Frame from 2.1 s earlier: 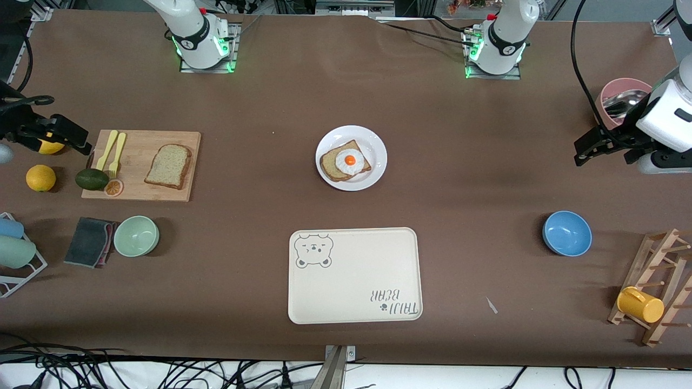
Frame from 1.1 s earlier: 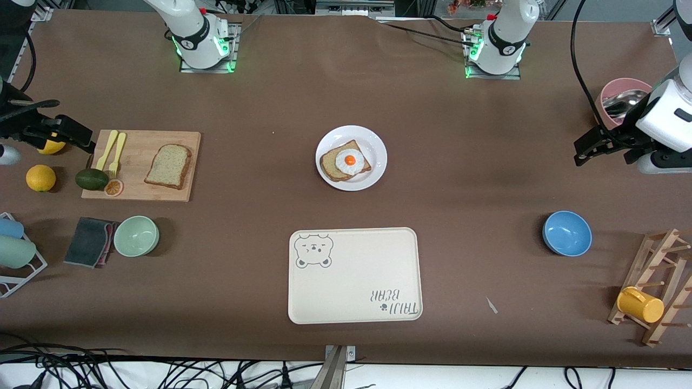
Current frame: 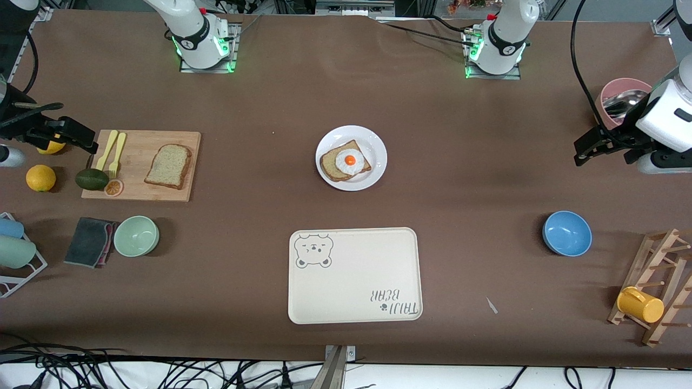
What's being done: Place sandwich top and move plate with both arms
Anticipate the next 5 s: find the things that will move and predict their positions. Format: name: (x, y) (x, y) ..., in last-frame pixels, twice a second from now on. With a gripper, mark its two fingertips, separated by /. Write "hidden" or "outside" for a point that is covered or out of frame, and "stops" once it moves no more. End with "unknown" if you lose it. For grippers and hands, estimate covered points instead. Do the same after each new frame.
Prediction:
robot's right gripper: (50, 146)/(94, 149) (50, 147)/(94, 151) (78, 163)/(118, 167) (118, 164)/(152, 169) (154, 163)/(182, 172) (167, 161)/(190, 170) (173, 163)/(192, 170) (176, 163)/(193, 169) (179, 164)/(190, 168) (181, 165)/(184, 166) (173, 165)/(175, 166)

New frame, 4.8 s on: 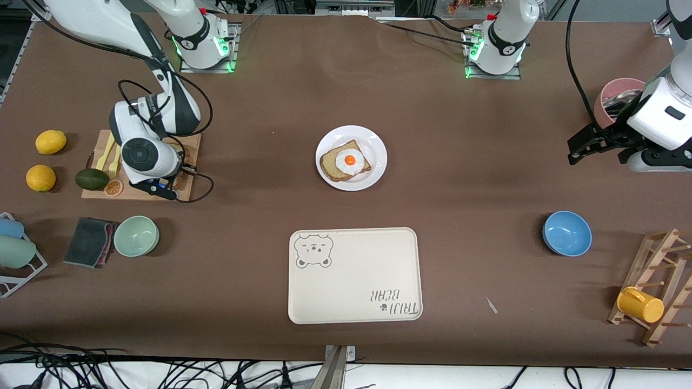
plain bread slice: (169, 166) hidden (265, 164) (299, 162) (335, 159) (346, 159) stops
robot's left gripper: (571, 160)/(618, 159) (572, 160)/(618, 159) (572, 160)/(618, 159) (572, 160)/(618, 159) (572, 160)/(618, 159) (575, 160)/(621, 159) (575, 160)/(621, 159) (573, 161)/(617, 158) (542, 175)/(579, 172) (508, 179)/(540, 177) (461, 179)/(487, 177)
robot's right gripper: (178, 165)/(180, 166) (188, 170)/(189, 170) (271, 151)/(273, 151) (324, 139)/(325, 139) (349, 144)/(350, 144) (350, 145)/(356, 144) (335, 156)/(362, 153) (257, 183)/(292, 186) (165, 183)/(202, 190) (103, 159)/(144, 163) (87, 150)/(128, 155)

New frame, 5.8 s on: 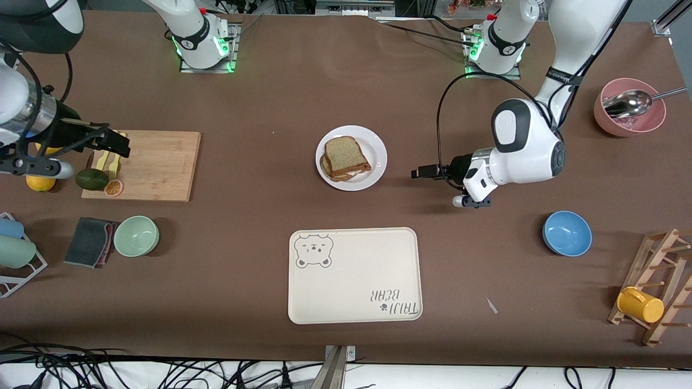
plain bread slice: (346, 156) (346, 156) (346, 156) (346, 156) (346, 156) (346, 156) (345, 155) (345, 177) (345, 199) (347, 232) (351, 262)
white round plate: (351, 158) (351, 158) (351, 158) (351, 158) (351, 158) (351, 158) (350, 158) (350, 179) (349, 200) (352, 231) (355, 260)
bread slice with fried egg: (345, 161) (345, 161) (345, 161) (345, 161) (345, 161) (345, 161) (344, 161) (343, 183) (343, 206) (345, 238) (349, 267)
robot's left gripper: (412, 174)/(432, 176) (398, 166)/(415, 171) (386, 155)/(398, 163) (371, 150)/(384, 158) (372, 153)/(379, 158) (373, 155)/(375, 156) (373, 156)/(374, 156) (372, 162)/(373, 162) (371, 184)/(372, 184) (375, 221)/(376, 221) (379, 248)/(379, 248)
robot's right gripper: (84, 148)/(126, 153) (77, 142)/(116, 147) (78, 140)/(118, 145) (78, 141)/(119, 144) (77, 141)/(118, 144) (74, 142)/(116, 145) (73, 141)/(115, 145) (75, 140)/(118, 143) (72, 140)/(115, 144) stops

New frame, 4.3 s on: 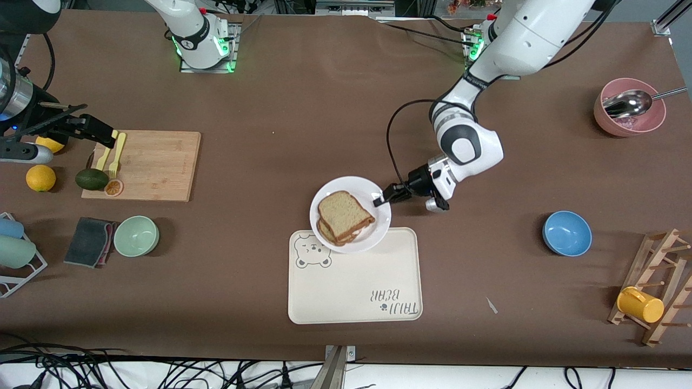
plain bread slice: (345, 215) (351, 254) (349, 268) stops
white round plate: (350, 215) (355, 252) (354, 266) (348, 264) (349, 265) stops
bread slice with fried egg: (343, 221) (349, 259) (347, 274) stops
robot's left gripper: (374, 205)/(374, 205) (378, 238)/(379, 238) (375, 252)/(376, 252) (370, 250)/(370, 250) (369, 252)/(372, 251) (379, 261)/(383, 259) (388, 265)/(395, 263) (398, 266)/(409, 264) (411, 259)/(429, 257) (457, 250)/(482, 247) (515, 245)/(548, 239)
robot's right gripper: (69, 140)/(111, 144) (69, 141)/(111, 144) (67, 144)/(110, 147) (60, 144)/(102, 147) (53, 143)/(96, 146) stops

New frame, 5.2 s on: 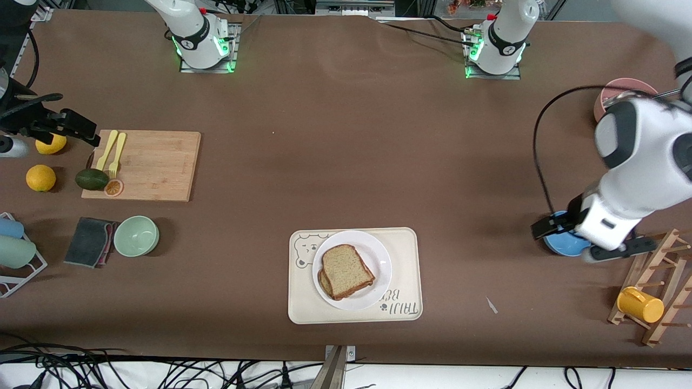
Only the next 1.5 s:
robot's left gripper: (534, 235)/(569, 229) (572, 199)/(612, 192) (577, 181)/(620, 176) (578, 173)/(621, 169)

